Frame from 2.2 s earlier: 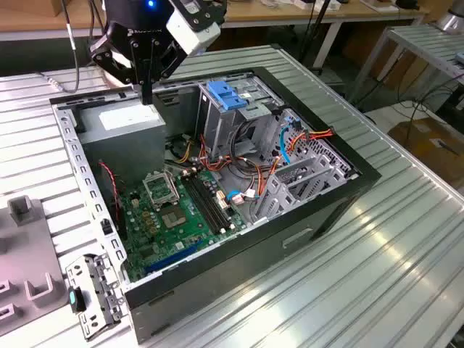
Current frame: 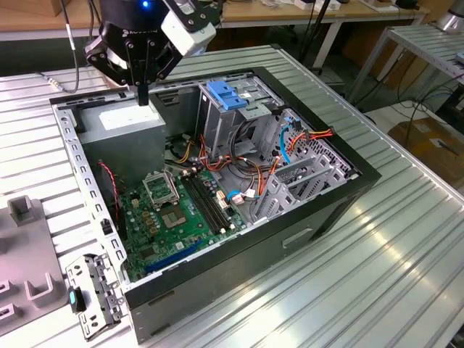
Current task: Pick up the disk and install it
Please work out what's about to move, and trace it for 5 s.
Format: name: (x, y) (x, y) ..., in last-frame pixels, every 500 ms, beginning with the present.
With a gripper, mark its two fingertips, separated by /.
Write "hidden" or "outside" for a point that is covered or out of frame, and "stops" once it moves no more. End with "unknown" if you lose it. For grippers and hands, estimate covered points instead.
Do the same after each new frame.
gripper: (143, 105)/(143, 105) (142, 105)/(142, 105) (142, 105)/(141, 105) (141, 106)/(141, 106) (141, 106)/(141, 106) (139, 106)/(139, 106) (133, 107)/(133, 107) (129, 108)/(128, 108) (126, 109)/(126, 109) (124, 109)/(124, 110) (120, 110)/(120, 110)

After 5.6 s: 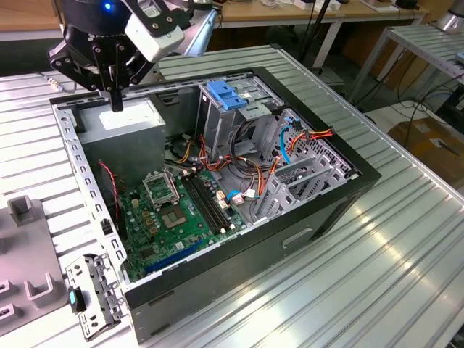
gripper: (118, 111)/(117, 111) (115, 112)/(114, 112) (112, 112)/(111, 112) (109, 113)/(109, 113) (109, 113)/(109, 113) (105, 114)/(105, 114) (100, 115)/(100, 115) (98, 115)/(97, 116) (96, 116)/(95, 116) (93, 117)/(93, 117) (79, 120)/(78, 120)

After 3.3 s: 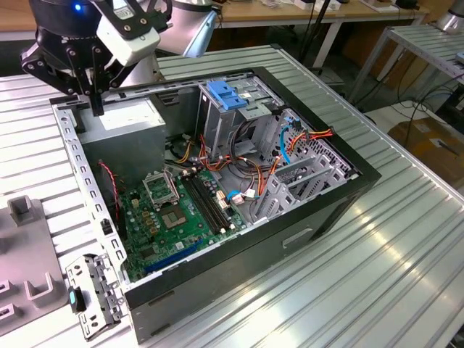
gripper: (99, 115)/(99, 115) (97, 116)/(96, 116) (94, 116)/(94, 117) (89, 118)/(89, 118) (72, 122)/(72, 122) (69, 123)/(68, 123) (64, 123)/(64, 124) (64, 124)/(63, 124) (64, 124)/(63, 124) (60, 124)/(60, 125) (56, 125)/(56, 125)

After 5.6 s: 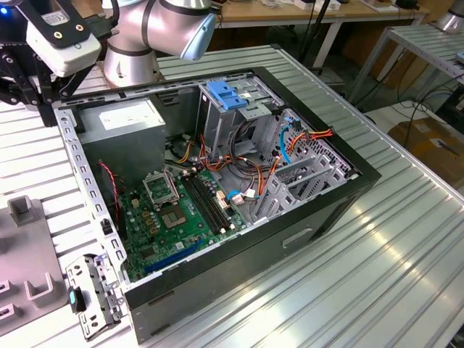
gripper: (52, 126)/(52, 127) (49, 127)/(49, 127) (45, 128)/(44, 129) (39, 130)/(38, 130) (20, 134)/(19, 134) (16, 135)/(16, 135) (16, 135)/(16, 135) (15, 135)/(14, 135) (8, 137)/(8, 137) (1, 138)/(0, 139) outside

